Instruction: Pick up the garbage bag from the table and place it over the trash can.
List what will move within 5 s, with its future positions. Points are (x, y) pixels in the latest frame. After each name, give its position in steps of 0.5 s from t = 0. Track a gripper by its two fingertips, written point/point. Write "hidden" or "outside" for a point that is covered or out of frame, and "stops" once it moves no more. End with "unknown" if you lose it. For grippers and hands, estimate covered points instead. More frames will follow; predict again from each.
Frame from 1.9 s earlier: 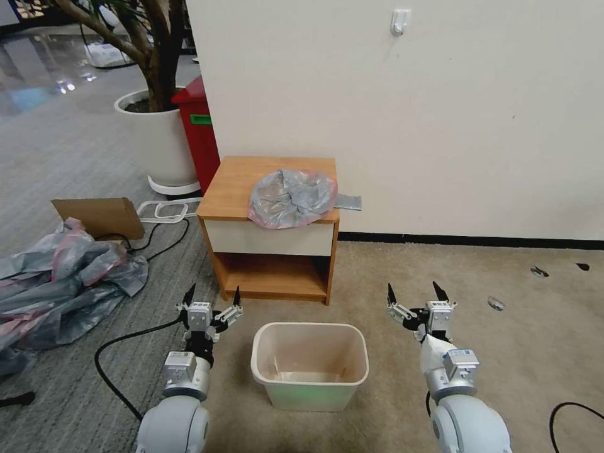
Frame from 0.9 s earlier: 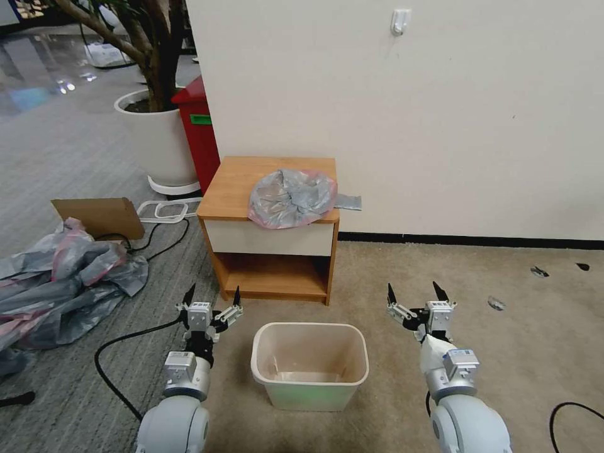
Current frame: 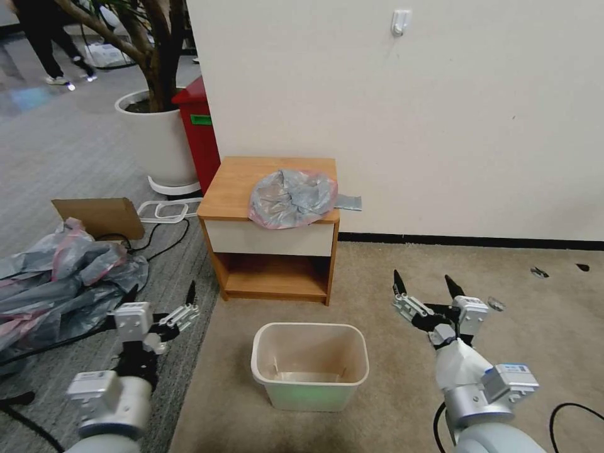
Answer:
gray garbage bag with pink rim: (294, 198) (294, 198) (294, 198) (294, 198) (294, 198) (289, 224) (277, 290) (271, 342) (276, 354) (281, 355) (283, 355)
robot's left gripper: (140, 286)/(195, 282) (129, 297)/(187, 292) (114, 300)/(173, 296) (111, 301)/(169, 297) (110, 301)/(169, 296) (112, 297)/(170, 293) (104, 294)/(164, 290) (103, 292)/(163, 289) (108, 294)/(167, 290) (123, 301)/(180, 299) (187, 289)/(236, 299)
robot's right gripper: (446, 278)/(397, 272) (431, 268)/(394, 254) (377, 232)/(368, 203) (355, 218)/(347, 193) (354, 202)/(351, 193) (340, 206)/(340, 205) (324, 274)/(324, 274) (343, 323)/(342, 323) (351, 342)/(345, 335) (392, 345)/(370, 315) (417, 336)/(389, 303)

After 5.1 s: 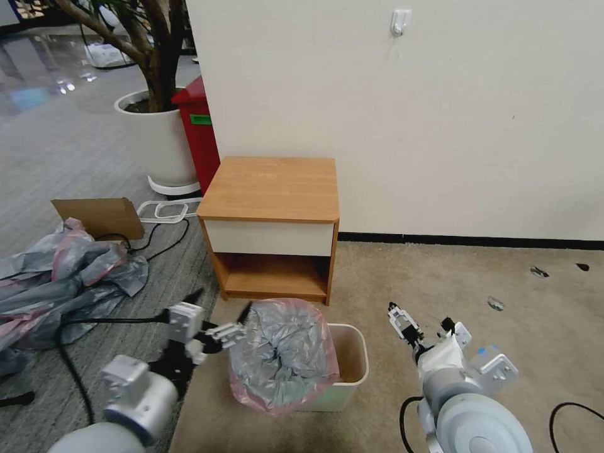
gray garbage bag with pink rim: (283, 355) (283, 355) (285, 356) (284, 354) (283, 353) (281, 346) (274, 322) (274, 317) (274, 318) (274, 319) (280, 319)
pale green trash can: (310, 364) (310, 364) (310, 364) (309, 365) (309, 365) (308, 360) (303, 337) (302, 331) stops
robot's left gripper: (205, 290)/(252, 302) (220, 322)/(256, 327) (234, 334)/(263, 339) (237, 340)/(268, 345) (249, 349)/(272, 354) (257, 333)/(260, 333) (249, 306)/(253, 307) (250, 301)/(254, 302) (251, 303)/(255, 303) (248, 304)/(252, 305) (244, 306)/(248, 306)
robot's right gripper: (420, 337)/(392, 304) (412, 331)/(381, 301) (409, 334)/(379, 303) (402, 333)/(372, 303) (402, 333)/(372, 304) (362, 324)/(326, 316) (328, 325)/(293, 327) (327, 317)/(292, 315) (313, 309)/(293, 309) (307, 304)/(304, 304) (317, 280)/(317, 280)

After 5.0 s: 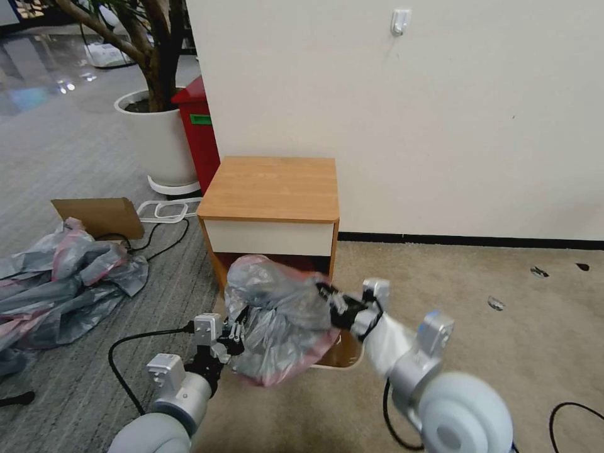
gray garbage bag with pink rim: (280, 319) (290, 301) (296, 296) (290, 292) (284, 288) (279, 282) (282, 279) (286, 280) (291, 282) (289, 282) (283, 278)
pale green trash can: (302, 330) (304, 330) (298, 310) (291, 302) (284, 295) (279, 288) (281, 283) (284, 282) (290, 283) (287, 283) (280, 282)
robot's left gripper: (244, 306)/(248, 306) (246, 303)/(249, 303) (239, 288)/(242, 288) (233, 286)/(236, 285) (226, 288)/(229, 287) (221, 287)/(224, 286) (222, 281)/(225, 280) (225, 277)/(229, 276) (229, 277)/(232, 276) (226, 279)/(229, 278) (217, 280)/(220, 278)
robot's right gripper: (317, 280)/(317, 280) (342, 253)/(342, 253) (363, 262)/(363, 262) (364, 265)/(364, 265) (366, 264)/(354, 262) (353, 294)/(322, 294) (336, 301)/(301, 304) (332, 299)/(297, 300) (321, 299)/(303, 298) (313, 299)/(312, 299) (312, 306)/(312, 306)

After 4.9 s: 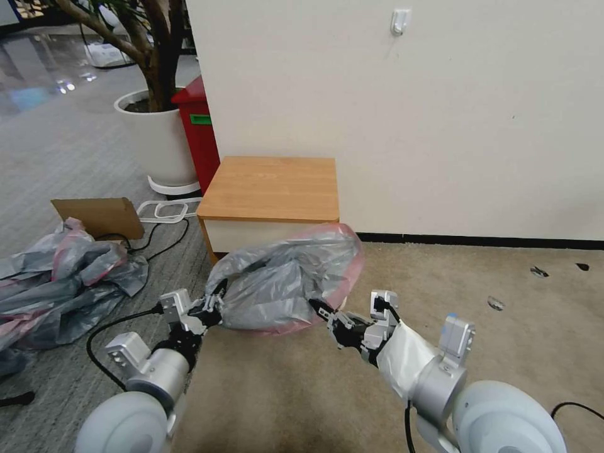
gray garbage bag with pink rim: (285, 279) (273, 275) (260, 276) (260, 277) (263, 278) (269, 278) (274, 277) stops
pale green trash can: (282, 282) (270, 281) (260, 282) (261, 283) (264, 284) (270, 287) (276, 290) stops
robot's left gripper: (222, 280)/(226, 279) (208, 276)/(211, 275) (202, 280)/(205, 278) (199, 282)/(202, 281) (206, 280)/(208, 278) (212, 282)/(214, 280) (219, 284)/(221, 282) (225, 283)/(228, 281) (223, 277)/(226, 275) stops
robot's right gripper: (313, 302)/(312, 302) (307, 310)/(307, 310) (325, 306)/(313, 306) (359, 247)/(330, 240) (339, 260)/(312, 244) (331, 248)/(320, 239) (332, 239)/(332, 239) (335, 233)/(334, 233) (340, 242)/(340, 242) (332, 248)/(332, 248) (328, 245)/(327, 245)

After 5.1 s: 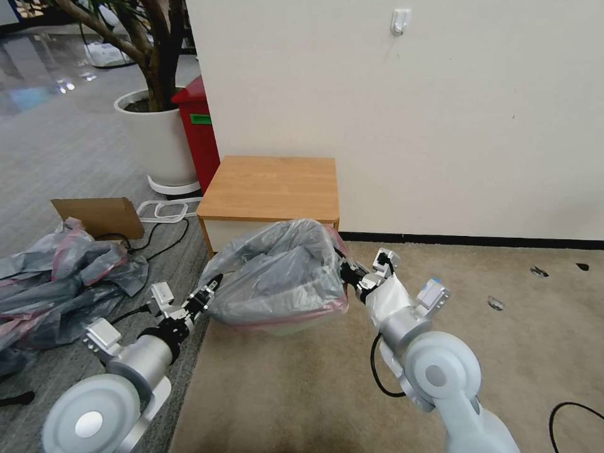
gray garbage bag with pink rim: (277, 276) (280, 280) (280, 283) (280, 286) (280, 286) (278, 287) (278, 285) (278, 285) (273, 290) (268, 295) (261, 296)
pale green trash can: (279, 288) (283, 292) (283, 293) (283, 292) (281, 291) (281, 293) (282, 294) (281, 295) (275, 298) (270, 301) (263, 301)
robot's left gripper: (223, 279)/(225, 276) (222, 283)/(224, 281) (226, 281)/(227, 279) (236, 288)/(239, 286) (229, 278)/(231, 276) (226, 281)/(228, 279) (224, 283)/(226, 280) (223, 283)/(225, 280) (222, 284)/(224, 282) (215, 286)/(218, 284) (203, 281)/(207, 280)
robot's right gripper: (328, 250)/(328, 250) (337, 250)/(337, 249) (332, 253)/(331, 253) (328, 254)/(328, 254) (335, 272)/(335, 272) (346, 268)/(333, 263) (351, 269)/(332, 253) (353, 265)/(343, 245) (363, 251)/(356, 229) (307, 205)/(276, 218) (218, 256)/(208, 273)

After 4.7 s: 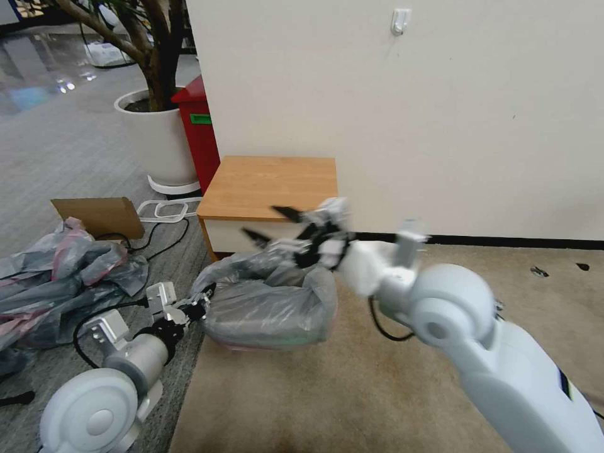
gray garbage bag with pink rim: (266, 296) (259, 296) (253, 293) (254, 287) (255, 286) (260, 286) (259, 287) (255, 291) (269, 318) (287, 351) (289, 370)
pale green trash can: (268, 302) (261, 301) (255, 297) (255, 290) (256, 290) (262, 290) (261, 291) (257, 295) (271, 325) (290, 360) (291, 377)
robot's left gripper: (211, 285)/(215, 283) (201, 278)/(205, 277) (202, 272)/(206, 271) (203, 265)/(207, 265) (203, 259)/(208, 259) (211, 258)/(216, 258) (212, 258)/(216, 258) (206, 275)/(209, 274) (216, 303)/(218, 301) (237, 336)/(240, 335) (239, 352)/(244, 351)
robot's right gripper: (267, 212)/(239, 235) (224, 261)/(220, 269) (229, 280)/(229, 280) (233, 278)/(233, 278) (233, 278)/(233, 278) (241, 281)/(241, 281) (242, 283)/(242, 283) (239, 288)/(239, 288) (261, 281)/(259, 283) (385, 266)/(358, 272) (399, 271)/(354, 277)

